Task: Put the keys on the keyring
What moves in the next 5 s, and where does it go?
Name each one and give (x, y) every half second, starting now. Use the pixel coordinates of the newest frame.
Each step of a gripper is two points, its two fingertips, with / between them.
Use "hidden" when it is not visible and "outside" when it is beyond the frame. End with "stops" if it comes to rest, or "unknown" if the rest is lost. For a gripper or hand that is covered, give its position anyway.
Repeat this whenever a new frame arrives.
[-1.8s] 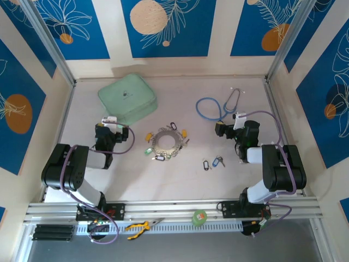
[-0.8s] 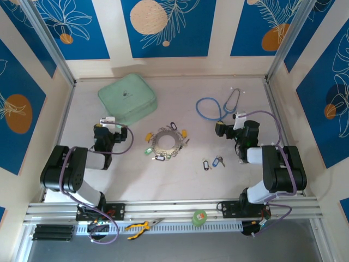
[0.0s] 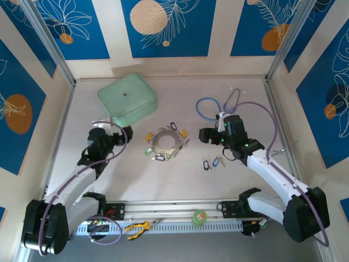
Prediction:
robot's left gripper: (111, 129)/(128, 127) (133, 147)/(147, 146) (132, 155)/(146, 152) (130, 151)/(145, 149) (128, 150)/(143, 149) (127, 150)/(142, 149) (127, 150)/(142, 148) (126, 150)/(141, 148) (125, 146)/(141, 146) (136, 133)/(144, 139) (150, 129)/(152, 132)
robot's right gripper: (202, 132)/(218, 131) (186, 145)/(195, 143) (177, 150)/(183, 147) (177, 150)/(182, 146) (178, 149)/(181, 146) (178, 150)/(181, 146) (178, 148)/(180, 146) (179, 148)/(180, 147) (178, 144)/(178, 144) (172, 141)/(172, 141) (165, 139)/(165, 139)

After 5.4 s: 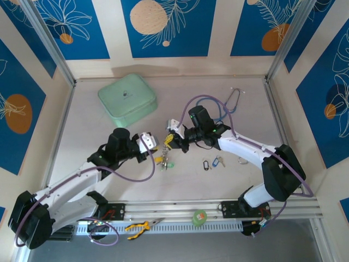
large metal keyring with tagged keys: (165, 154) (162, 159) (164, 158) (164, 159) (162, 158) (161, 157) (162, 157) (162, 158) (162, 159) stops
robot's left gripper: (157, 142)/(158, 145) (160, 148)/(161, 150) (161, 149)/(162, 153) (161, 152)/(161, 152) (157, 150)/(157, 150) (156, 151)/(156, 151) (157, 153)/(157, 153) (157, 154)/(157, 154) (154, 149)/(158, 157) (156, 148)/(159, 154) (159, 153)/(159, 153)
robot's right gripper: (165, 143)/(165, 143) (164, 151)/(164, 151) (164, 150)/(164, 150) (162, 153)/(162, 150) (170, 149)/(170, 143) (165, 152)/(165, 145) (162, 153)/(161, 148) (161, 152)/(161, 152) stops

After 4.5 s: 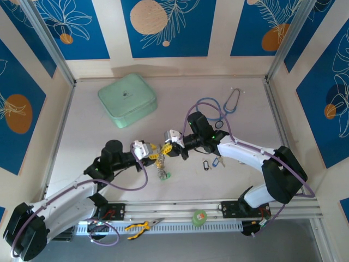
robot's left gripper: (156, 148)/(159, 154) (159, 153)/(159, 153) (155, 150)/(155, 150) (154, 151)/(154, 151) (156, 147)/(156, 147) stops
robot's right gripper: (162, 152)/(162, 152) (161, 152)/(161, 152) (167, 150)/(166, 144) (168, 147)/(168, 142) (198, 149)/(202, 149) (207, 160)/(214, 160) (203, 158)/(209, 157) (203, 158)/(207, 158) (204, 158)/(205, 158) (201, 162)/(207, 161) (204, 162)/(204, 162)

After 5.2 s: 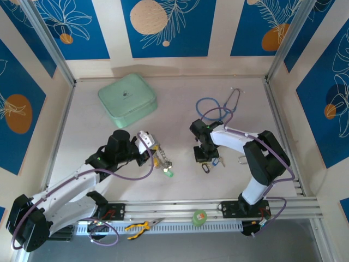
key with black tag: (206, 168) (203, 165) (200, 163) (198, 162) (198, 162) (198, 161) (191, 151) (177, 151) (168, 153) (165, 154) (164, 154)
robot's left gripper: (157, 147)/(157, 147) (157, 147)/(157, 147) (157, 147)/(157, 147) (157, 147)/(157, 147) (157, 147)/(157, 147) (157, 147)/(157, 147) (158, 150)/(158, 150) (160, 153)/(160, 153) stops
robot's right gripper: (204, 161)/(204, 161) (196, 155)/(196, 155) (194, 155)/(196, 155) (196, 156)/(197, 156) (196, 156)/(198, 155) (197, 155)/(197, 155) (188, 141)/(188, 141) (173, 145)/(173, 145) (166, 149)/(166, 148) (163, 151)/(163, 151) (163, 151)/(163, 151)

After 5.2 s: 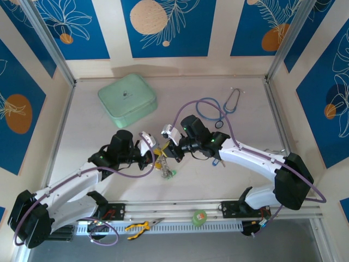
large metal keyring with tagged keys: (162, 159) (161, 159) (162, 160) (165, 161) (170, 163) (170, 165) (168, 164) (166, 165) (164, 166) (166, 166) (166, 165)
key with black tag: (164, 153) (163, 154) (163, 155) (165, 156) (170, 158) (168, 160) (168, 160) (166, 161) stops
robot's right gripper: (163, 151)/(163, 151) (165, 148)/(165, 148) (165, 148)/(168, 145) (174, 146)/(177, 139) (174, 158)/(173, 151) (170, 158)/(170, 154) (168, 155)/(168, 155) (169, 153)/(169, 153) (165, 154)/(165, 154) (165, 155)/(164, 154) (168, 155)/(168, 149)

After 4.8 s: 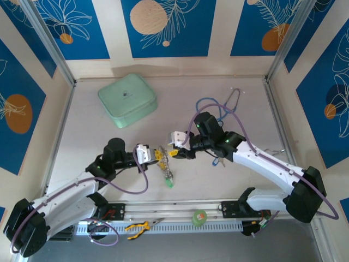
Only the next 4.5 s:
robot's right gripper: (169, 153)/(169, 146) (166, 155)/(166, 149) (165, 154)/(165, 154) (168, 155)/(168, 155) (167, 156)/(167, 155) (171, 155)/(171, 148) (169, 155)/(169, 151) (171, 153)/(171, 153) (170, 156)/(170, 151) (168, 155)/(167, 151)

